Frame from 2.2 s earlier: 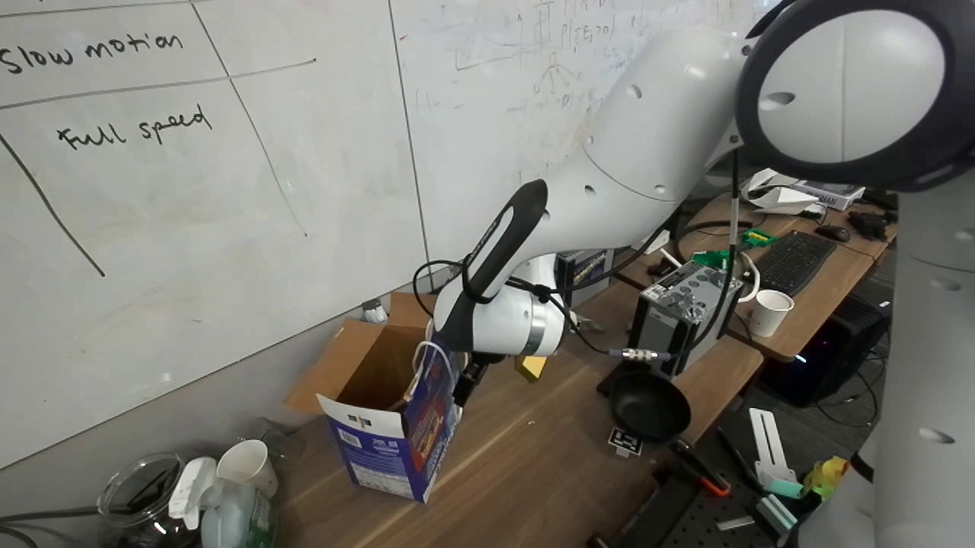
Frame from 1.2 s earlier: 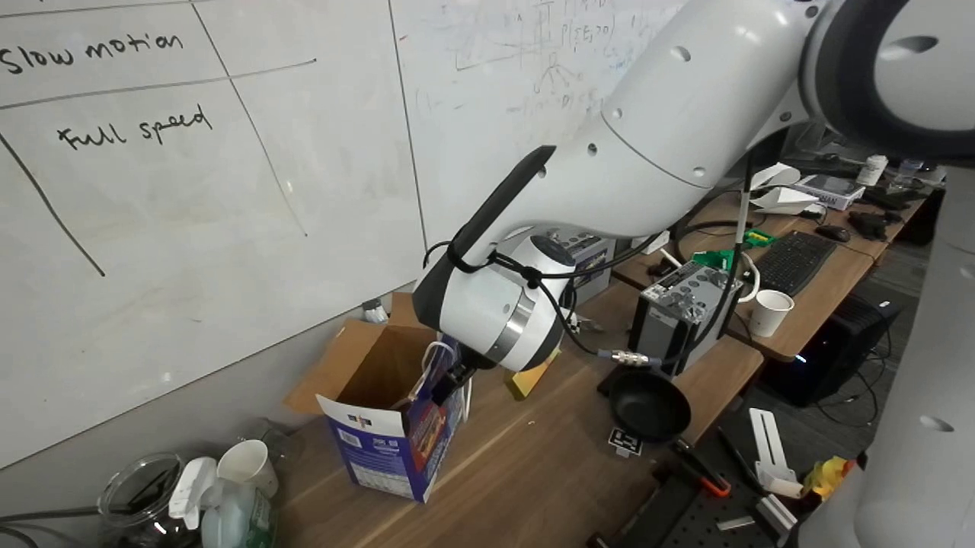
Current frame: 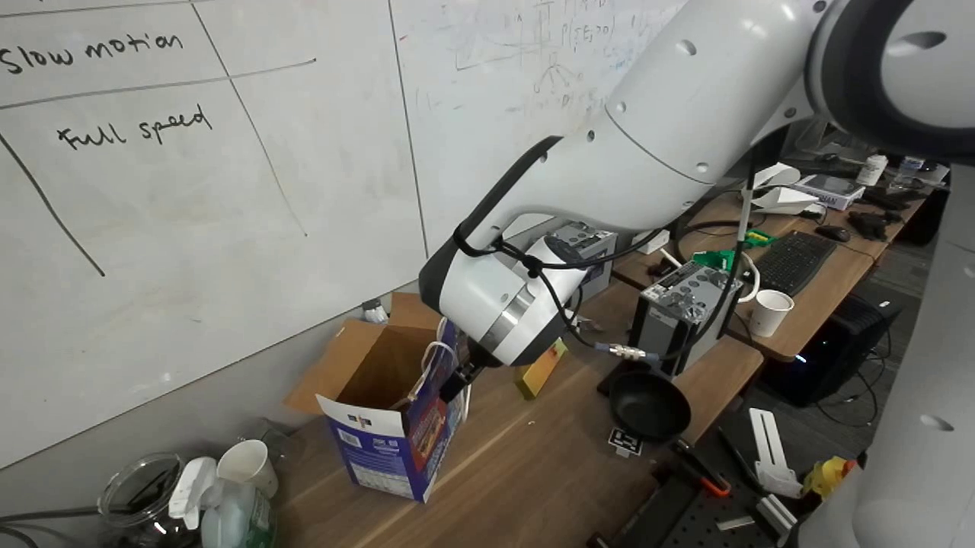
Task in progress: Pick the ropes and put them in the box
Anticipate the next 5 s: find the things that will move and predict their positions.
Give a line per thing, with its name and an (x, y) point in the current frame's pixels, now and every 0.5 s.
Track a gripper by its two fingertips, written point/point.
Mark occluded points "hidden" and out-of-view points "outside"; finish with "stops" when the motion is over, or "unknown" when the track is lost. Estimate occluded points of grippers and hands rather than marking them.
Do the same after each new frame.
white rope: (442, 371) (442, 371) (442, 371) (442, 371) (450, 366) (455, 352) (453, 338) (445, 338) hidden (449, 341) (425, 333)
gripper: (470, 370)/(446, 399) (468, 371)/(444, 399) (462, 378)/(446, 396) (455, 388)/(454, 390) (470, 384)/(469, 386) (502, 380)/(501, 382) (514, 367)/(513, 369) (508, 355)/(507, 357) (498, 339)/(497, 341) (455, 294)/(454, 296) (391, 243)/(389, 245)

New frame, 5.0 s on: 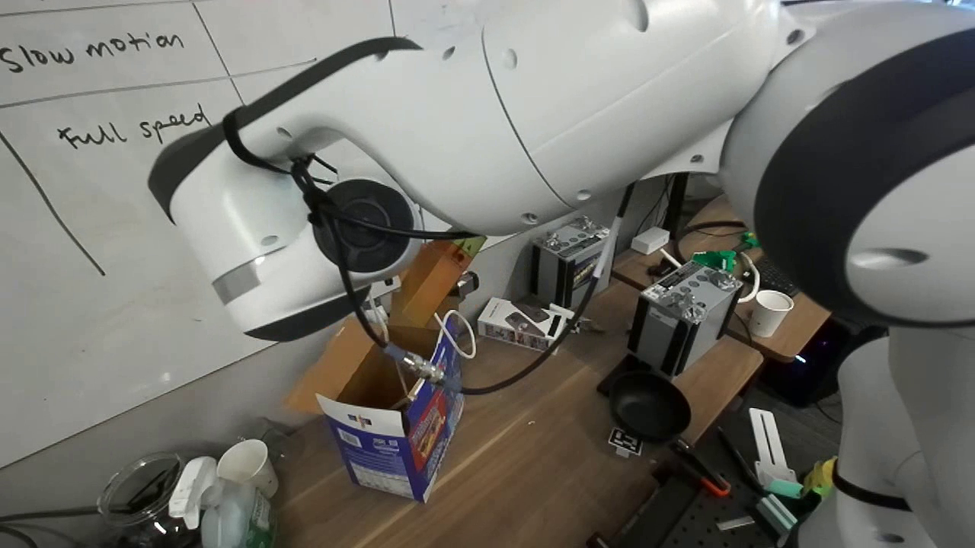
white rope: (425, 333) (395, 312) (378, 308) (374, 314) (375, 323) (376, 332) hidden hidden hidden hidden hidden
gripper: (391, 243)/(389, 245) (343, 204)/(342, 206) (311, 180)/(309, 183) (280, 196)/(278, 198) (361, 200)/(359, 201) (367, 253)/(364, 254) (397, 279)/(374, 289) (455, 287)/(413, 311) (495, 291)/(454, 319) (506, 283)/(466, 307) (506, 293)/(467, 314)

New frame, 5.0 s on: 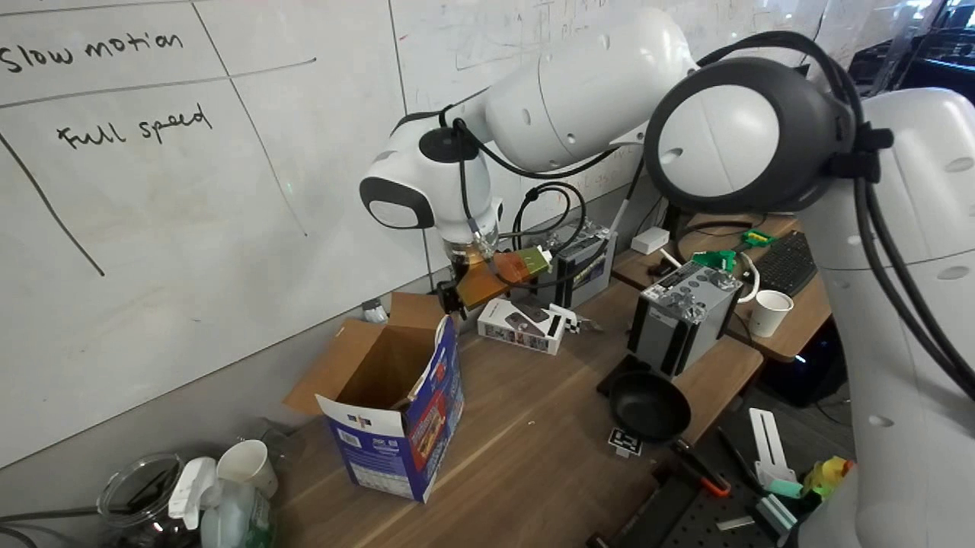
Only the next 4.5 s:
white rope: hidden hidden hidden hidden hidden (393, 393) (412, 399) hidden hidden hidden
open blue cardboard box: (387, 402) (387, 402) (387, 402) (387, 402) (387, 402) (387, 402) (404, 395) (423, 395) (442, 395) (460, 396)
gripper: (506, 293)/(467, 314) (502, 294)/(462, 312) (499, 295)/(458, 309) (514, 312)/(474, 327) (493, 309)/(452, 322) (479, 297)/(437, 308) (508, 329)/(466, 348) (552, 320)/(510, 345) (555, 272)/(511, 299) (544, 266)/(506, 297)

